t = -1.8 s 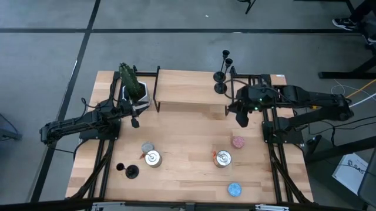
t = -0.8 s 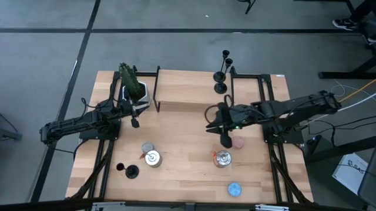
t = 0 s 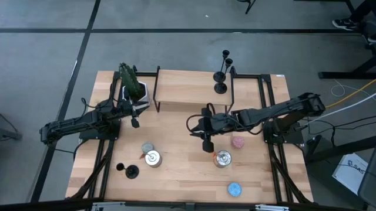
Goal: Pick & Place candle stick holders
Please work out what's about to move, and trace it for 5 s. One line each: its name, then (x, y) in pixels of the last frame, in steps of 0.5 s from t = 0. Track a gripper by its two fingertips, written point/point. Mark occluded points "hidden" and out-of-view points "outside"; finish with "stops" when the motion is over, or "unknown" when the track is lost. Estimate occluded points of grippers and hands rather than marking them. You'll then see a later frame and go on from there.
robot's left gripper: (149, 103)/(150, 106) (149, 103)/(150, 106) (149, 103)/(150, 106) (149, 103)/(150, 106) (149, 103)/(150, 106) (148, 111)/(147, 114) (145, 118)/(143, 125) (138, 140)/(133, 147) (116, 158)/(112, 163) (110, 165)/(110, 170) (123, 168)/(122, 176)
robot's right gripper: (191, 134)/(191, 131) (187, 133)/(187, 130) (186, 132)/(186, 129) (188, 145)/(188, 142) (193, 162)/(192, 159) (194, 164)/(193, 162) (195, 165)/(194, 162) stops

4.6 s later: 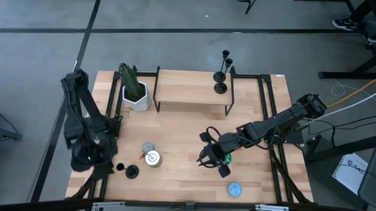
short black candlestick holder: (129, 171) (129, 171) (129, 171) (132, 167) (141, 156) (157, 141) (172, 136) (177, 136) (179, 136) (180, 136) (182, 136)
robot's left gripper: (114, 169)/(114, 174) (125, 167)/(125, 174) (130, 165)/(129, 171) (129, 167)/(129, 168) (134, 154)/(134, 154) (153, 138)/(153, 139) (170, 134)/(170, 135) (176, 133)/(176, 134) stops
robot's right gripper: (199, 165)/(197, 162) (198, 165)/(197, 162) (198, 165)/(196, 162) (197, 165)/(196, 162) (197, 165)/(196, 162) (191, 157)/(190, 154) (184, 140)/(184, 137) (177, 137)/(177, 129) (177, 137)/(177, 131) (178, 135)/(178, 134) (179, 136)/(179, 136)

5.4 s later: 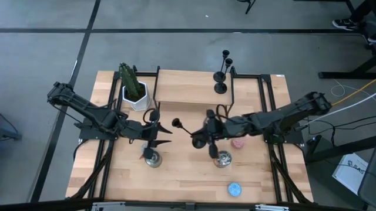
short black candlestick holder: (190, 135) (210, 132) (224, 130) (219, 128) (214, 117) (219, 104) (223, 99) (222, 95) (220, 93) stops
robot's left gripper: (173, 134)/(171, 141) (168, 126)/(168, 133) (156, 113)/(156, 119) (155, 112)/(155, 118) stops
robot's right gripper: (191, 136)/(191, 136) (218, 138)/(218, 138) (225, 130)/(225, 130) (219, 130)/(219, 130) (210, 116)/(210, 116) (220, 106)/(220, 106) (224, 99)/(224, 99) (222, 95)/(222, 95) (219, 93)/(219, 93) stops

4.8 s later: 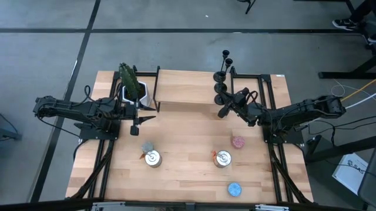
robot's right gripper: (220, 91)/(220, 91) (220, 92)/(222, 91) (221, 91)/(224, 89) (220, 90)/(225, 86) (222, 96)/(228, 91) (222, 104)/(224, 101) (223, 102)/(223, 102) (223, 100)/(223, 100) (221, 105)/(221, 105) (217, 123)/(217, 123) (217, 130)/(217, 128)

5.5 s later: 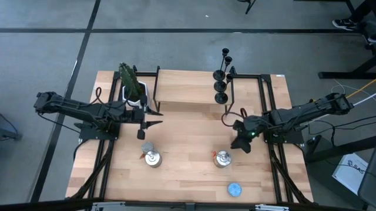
pink patterned round tin: (238, 142) (238, 142) (235, 143) (225, 146) (214, 148) (211, 149) (205, 150) (198, 152) (195, 152) stops
silver-lidded jar with orange tag: (222, 159) (222, 159) (222, 159) (222, 159) (220, 160) (220, 160) (215, 160) (208, 161) stops
robot's left gripper: (163, 116)/(163, 121) (162, 123)/(161, 129) (162, 124)/(161, 130) stops
robot's right gripper: (231, 148)/(231, 145) (246, 148)/(247, 146) (243, 140)/(244, 138) (232, 144)/(232, 141) (215, 143)/(215, 139) (217, 144)/(217, 141) (222, 143)/(222, 140) (206, 148)/(205, 145) (207, 152)/(206, 149) (222, 152)/(221, 148) (224, 157)/(222, 153)

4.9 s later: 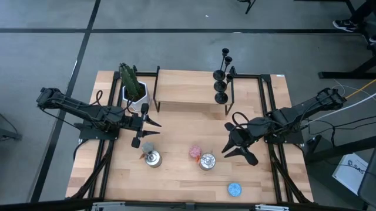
robot's left gripper: (162, 127)/(160, 133) (162, 127)/(160, 133) (161, 127)/(160, 133) (161, 127)/(160, 133) (161, 127)/(160, 133) (161, 128)/(160, 133) (162, 129)/(160, 135) (173, 137)/(171, 143) (183, 141)/(180, 147) (187, 137)/(182, 150) (189, 138)/(183, 151)
robot's right gripper: (224, 157)/(222, 153) (231, 154)/(229, 150) (236, 144)/(234, 140) (238, 143)/(237, 139) (236, 132)/(235, 129) (235, 128)/(234, 125) stops

